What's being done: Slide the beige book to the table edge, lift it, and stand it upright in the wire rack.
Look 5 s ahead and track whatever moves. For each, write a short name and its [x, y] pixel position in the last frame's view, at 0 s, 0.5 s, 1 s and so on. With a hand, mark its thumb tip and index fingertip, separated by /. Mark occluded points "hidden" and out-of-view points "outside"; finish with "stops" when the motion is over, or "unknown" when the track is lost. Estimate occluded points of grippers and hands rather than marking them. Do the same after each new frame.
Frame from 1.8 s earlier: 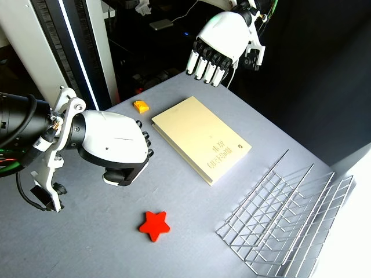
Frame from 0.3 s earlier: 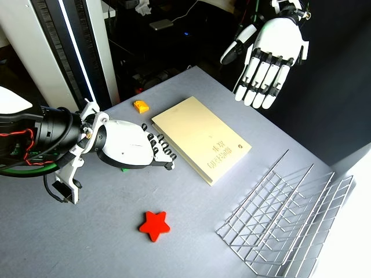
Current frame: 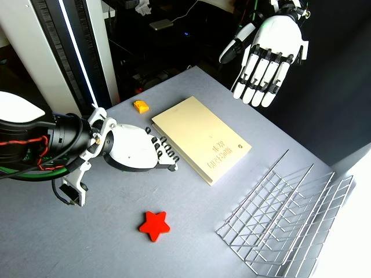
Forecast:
beige book: [202, 138] [202, 138] [202, 138] [211, 131] [214, 130] [217, 129] [222, 124] [228, 119] [234, 114] stops
left robot hand: [141, 140]/[163, 141] [151, 135]/[170, 138] [158, 141]/[176, 145] [169, 130]/[186, 134] [176, 136]/[193, 139] [183, 136]/[200, 140] [189, 129]/[205, 131] [194, 121]/[209, 123] [199, 114]/[214, 114] [202, 114]/[217, 114] [204, 115]/[219, 115]
right robot hand: [221, 61]/[237, 97] [222, 64]/[236, 100] [222, 67]/[236, 102] [232, 76]/[247, 107] [237, 78]/[261, 115] [243, 82]/[269, 120] [251, 84]/[277, 119] [258, 85]/[285, 119] [266, 87]/[293, 118] [269, 89]/[297, 120] [281, 93]/[314, 121]

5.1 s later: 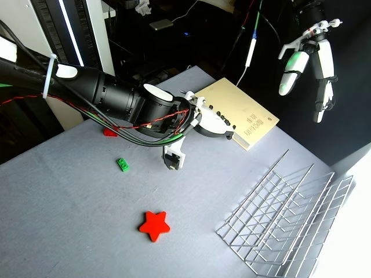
beige book: [236, 112] [238, 111] [240, 109] stops
left robot hand: [205, 115]/[220, 115] [206, 112]/[221, 113] [208, 109]/[223, 109] [211, 109]/[226, 109] [212, 109]/[227, 110] [213, 109]/[228, 109] [214, 107]/[229, 108] [207, 111]/[224, 112] [198, 115]/[217, 117] [189, 119]/[211, 122] [180, 111]/[204, 112]
right robot hand: [283, 94]/[317, 121] [286, 95]/[321, 121] [288, 97]/[324, 121] [292, 98]/[328, 122] [295, 99]/[330, 123] [295, 101]/[331, 125] [296, 102]/[331, 126] [292, 103]/[321, 121] [288, 103]/[308, 115] [284, 103]/[294, 110] [273, 104]/[284, 109]

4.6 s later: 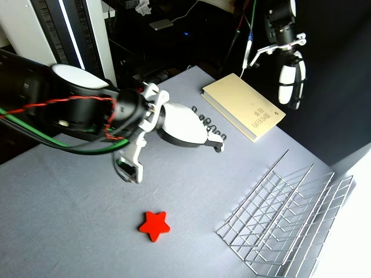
beige book: [243, 107] [242, 107] [240, 107] [240, 107] [246, 106] [251, 105] [258, 102] [270, 98] [281, 98] [292, 97] [307, 95]
left robot hand: [187, 120]/[209, 123] [179, 109]/[203, 109] [170, 98]/[197, 96] [161, 87]/[191, 84] [152, 78]/[184, 75] [147, 74]/[181, 68] [143, 72]/[177, 67] [143, 71]/[177, 65] [143, 71]/[177, 65] [142, 67]/[175, 61] [140, 58]/[172, 51]
right robot hand: [283, 103]/[292, 108] [270, 105]/[282, 110] [257, 107]/[272, 111] [248, 109]/[265, 112] [254, 107]/[271, 111] [257, 108]/[277, 113] [261, 103]/[284, 112] [271, 97]/[294, 110] [279, 94]/[305, 105] [289, 89]/[318, 99] [302, 84]/[333, 91]

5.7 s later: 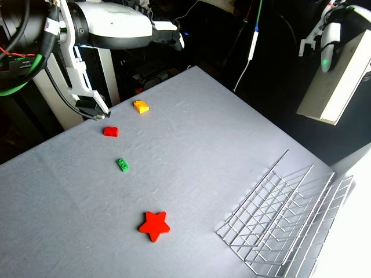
beige book: [338, 78] [338, 68] [336, 70] [337, 73] [327, 78] [324, 91] [322, 101] [319, 114] [316, 131] [314, 150] [313, 169]
left robot hand: [128, 30]/[160, 17] [126, 25]/[159, 13] [136, 37]/[169, 25] [139, 43]/[172, 32] [139, 45]/[172, 34] [136, 51]/[169, 41] [127, 63]/[161, 53] [119, 70]/[155, 62] [117, 71]/[153, 64] stops
right robot hand: [325, 71]/[359, 77] [323, 57]/[354, 71] [324, 52]/[355, 75] [331, 47]/[359, 78] [315, 64]/[344, 94] [312, 82]/[339, 113] [308, 96]/[335, 127] [302, 110]/[328, 140] [297, 125]/[327, 153] [297, 139]/[333, 164] [296, 153]/[339, 175]

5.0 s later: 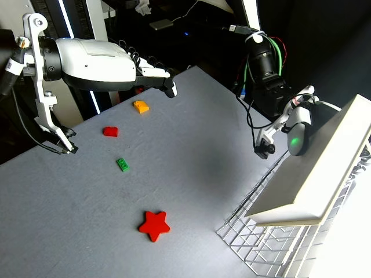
beige book: [313, 169] [313, 171] [313, 173] [313, 175] [308, 171] [303, 167] [300, 164] [298, 162] [299, 162] stops
left robot hand: [117, 71]/[152, 64] [117, 71]/[152, 64] [117, 72]/[152, 65] [117, 72]/[152, 65] [116, 71]/[152, 64] [116, 71]/[151, 64] [117, 71]/[157, 62] [117, 71]/[162, 59] [113, 69]/[159, 52] [109, 67]/[155, 47] [108, 67]/[152, 49]
right robot hand: [296, 153]/[339, 175] [298, 156]/[340, 177] [300, 158]/[341, 178] [301, 160]/[342, 180] [308, 145]/[343, 181] [315, 130]/[345, 183] [314, 125]/[341, 183] [308, 126]/[335, 179] [305, 125]/[333, 174] [307, 121]/[337, 165] [308, 112]/[338, 144]

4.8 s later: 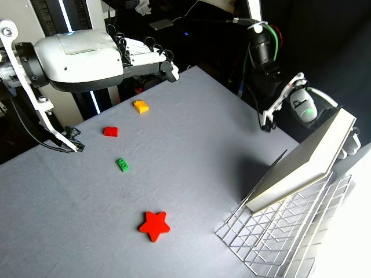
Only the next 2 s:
left robot hand: [108, 67]/[153, 46] [107, 68]/[151, 53] [107, 71]/[141, 81] [105, 76]/[115, 88] [109, 76]/[120, 88]
right robot hand: [310, 118]/[339, 156] [305, 103]/[336, 126] [278, 92]/[290, 98] [278, 71]/[292, 72] [257, 66]/[265, 69]

